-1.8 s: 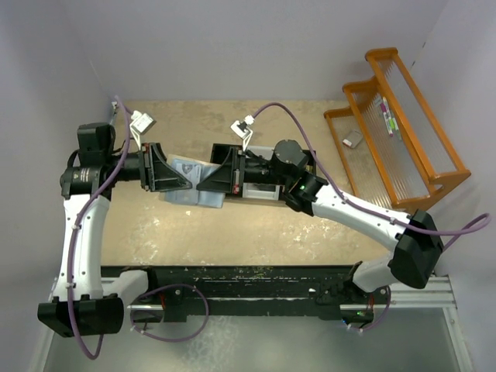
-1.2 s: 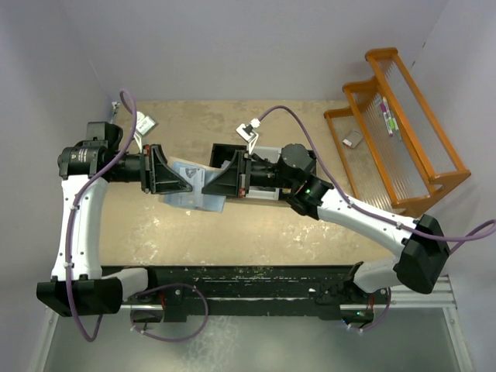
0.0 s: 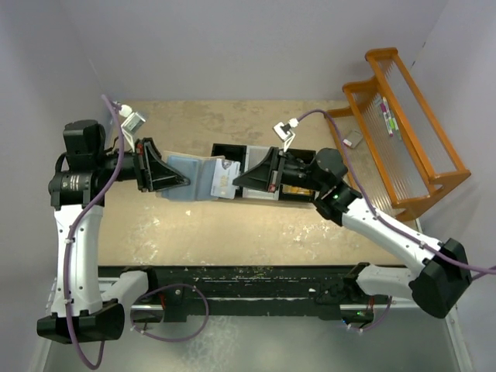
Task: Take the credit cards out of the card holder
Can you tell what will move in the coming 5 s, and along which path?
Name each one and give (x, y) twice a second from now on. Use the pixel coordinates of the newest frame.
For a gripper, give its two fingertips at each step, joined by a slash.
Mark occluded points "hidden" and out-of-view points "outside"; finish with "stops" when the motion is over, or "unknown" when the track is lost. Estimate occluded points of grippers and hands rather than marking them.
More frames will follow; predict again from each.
beige card holder with blue sleeves: (192, 177) (179, 162) (180, 163) (181, 163) (185, 165) (189, 166) (192, 169) (193, 174) (194, 180) (199, 185) (201, 180)
silver credit card: (225, 179) (245, 161) (238, 164) (230, 167) (229, 170) (230, 173) (230, 175) (229, 175) hidden hidden hidden
robot's left gripper: (190, 178)/(190, 179) (175, 162)/(177, 163) (173, 167)/(175, 169) (176, 163)/(178, 164) (176, 163)/(178, 164) (180, 163)/(181, 164) (186, 167)/(186, 169) (185, 172)/(186, 174) (186, 180)/(186, 182) (185, 178)/(186, 192) (185, 180)/(186, 187)
robot's right gripper: (234, 180)/(234, 180) (253, 164)/(253, 164) (238, 158)/(238, 158) (230, 167)/(230, 167) (228, 161)/(241, 165) (232, 143)/(251, 142) (229, 177)/(230, 161) (229, 179)/(226, 158) (207, 181)/(207, 176) (211, 179)/(211, 179) (219, 179)/(219, 179)

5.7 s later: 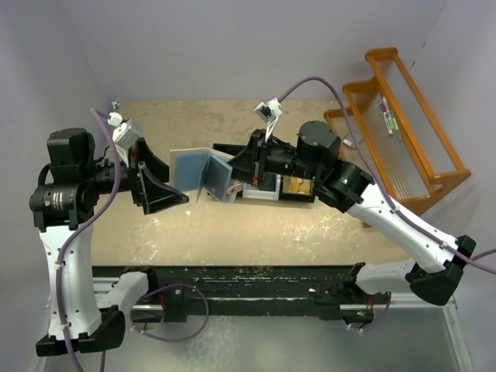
beige card holder with blue sleeves: (203, 174) (192, 171) (184, 172) (179, 171) (178, 171) (184, 170) (186, 182) (191, 182) (190, 185) (194, 189) (194, 195)
black credit card: hidden hidden hidden hidden hidden (179, 170) (175, 179) (177, 177) (177, 182) (180, 185) (177, 194)
robot's left gripper: (184, 176)/(189, 196) (178, 170)/(190, 193) (177, 169)/(191, 191) (177, 170)/(191, 192) (173, 169)/(189, 189) (166, 167)/(183, 185) (170, 168)/(183, 184) (168, 166)/(184, 185) (179, 175)/(188, 196) (182, 182)/(186, 192) (186, 191)/(186, 193)
robot's right gripper: (218, 169)/(218, 169) (207, 167)/(208, 167) (196, 168)/(197, 168) (193, 168)/(193, 167) (188, 168)/(189, 168) (197, 167)/(197, 167) (198, 178)/(198, 178) (204, 183)/(204, 183) (205, 185)/(205, 185) (208, 190)/(208, 190) (208, 193)/(208, 193)

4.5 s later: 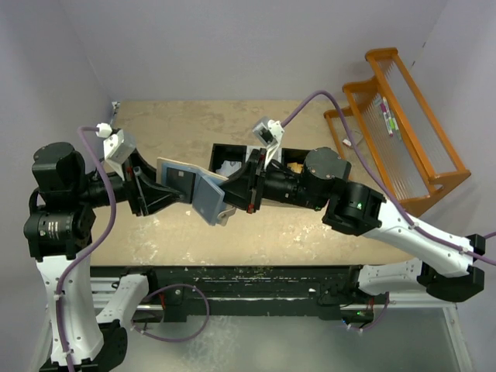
beige card holder with blue sleeves: (194, 189) (194, 195) (196, 187) (195, 185) (199, 196) (200, 199) (200, 196) (199, 183) (200, 179) (199, 182) (198, 186)
black credit card: (180, 185) (177, 194) (180, 186) (179, 186) (182, 197) (184, 200) (185, 198) (187, 186) (187, 180) (188, 184) (187, 189)
robot's left gripper: (182, 182)/(186, 192) (186, 191)/(186, 193) (187, 185)/(187, 187) (186, 185)/(187, 187) (188, 188)/(188, 192) (189, 192)/(187, 200) (188, 198)/(188, 199) (189, 181)/(189, 182) (189, 176)/(190, 177) (190, 181)/(190, 182) (189, 186)/(189, 187)
robot's right gripper: (208, 191)/(208, 190) (208, 193)/(209, 193) (221, 175)/(232, 159) (209, 181)/(216, 162) (211, 186)/(211, 185) (214, 192)/(214, 192) (214, 190)/(214, 189) (231, 162)/(237, 151) (197, 190)/(202, 183) (198, 192)/(200, 188) (195, 188)/(195, 188)

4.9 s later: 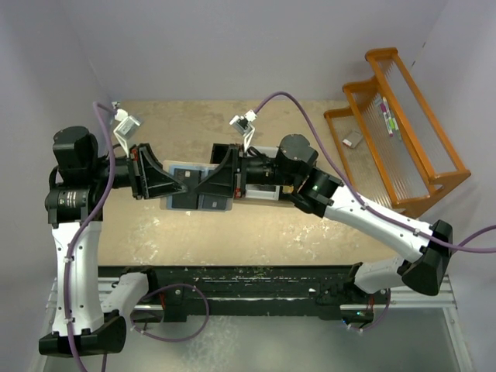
beige card holder with blue sleeves: (198, 186) (198, 188) (198, 188) (197, 187) (194, 177) (185, 173) (194, 188) (196, 191) (197, 188) stops
black credit card: (186, 188) (191, 191) (193, 191) (196, 190) (235, 167) (263, 166) (262, 174) (262, 176) (264, 177) (265, 177) hidden
robot's left gripper: (189, 185)/(189, 186) (189, 187)/(189, 187) (189, 187)/(189, 188) (189, 187)/(189, 188) (187, 174)/(187, 175) (178, 172)/(179, 173) (183, 186)/(184, 188) (183, 189)/(184, 191) (183, 186)/(183, 188) (184, 183)/(184, 185) (184, 182)/(184, 184)
robot's right gripper: (195, 187)/(195, 187) (200, 190)/(200, 190) (205, 196)/(204, 193) (200, 193)/(200, 193) (243, 169)/(243, 169) (269, 163)/(269, 163) (265, 173)/(265, 173) (262, 175)/(264, 175) (263, 146)/(277, 146) (262, 175)/(270, 158) (241, 185)/(243, 167)

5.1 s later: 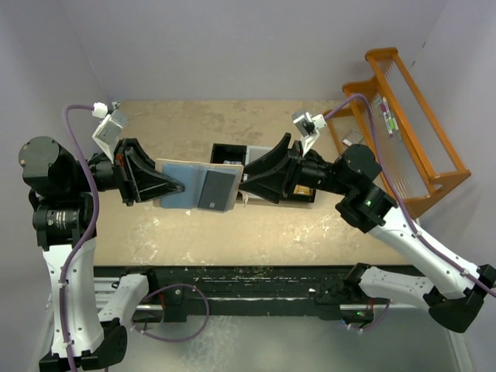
robot's left gripper: (184, 181)/(184, 183) (185, 181)/(184, 183) (185, 180)/(185, 182) (185, 180)/(184, 182) (185, 180)/(184, 181) (185, 179)/(184, 181) (185, 180)/(184, 181) (185, 180)/(184, 181) (184, 179)/(184, 181) (185, 180)/(185, 182) (180, 168)/(188, 187)
robot's right gripper: (240, 184)/(242, 169) (235, 185)/(237, 171) (237, 187)/(238, 173) (238, 189)/(238, 180) (235, 188)/(235, 180) (230, 189)/(230, 181) (233, 193)/(233, 190) (232, 191)/(232, 188) (227, 196)/(226, 192) (217, 198)/(216, 191) (187, 182)/(187, 181)

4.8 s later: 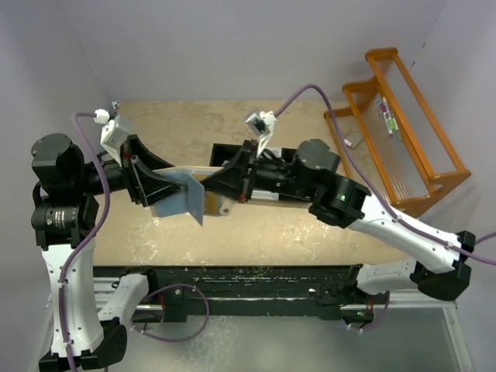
beige card holder with blue sleeves: (192, 192) (187, 190) (195, 191) (201, 196) (203, 195) (205, 191) (206, 181) (205, 175) (204, 177) (203, 178) (202, 181)
robot's left gripper: (184, 169)/(187, 183) (176, 167)/(188, 190) (168, 167)/(186, 193) (172, 173)/(189, 198) (189, 193)/(190, 206) (189, 193)/(190, 195) (190, 187)/(190, 189) (189, 179)/(189, 180) (190, 181)/(190, 182) (190, 184)/(190, 185) (190, 187)/(189, 188)
robot's right gripper: (199, 182)/(199, 181) (191, 180)/(191, 179) (200, 184)/(201, 184) (212, 189)/(212, 189) (214, 188)/(214, 187) (215, 183)/(215, 183) (225, 169)/(240, 157) (227, 164)/(236, 152) (207, 188)/(212, 182) (203, 186)/(204, 182) (199, 183)/(199, 183)

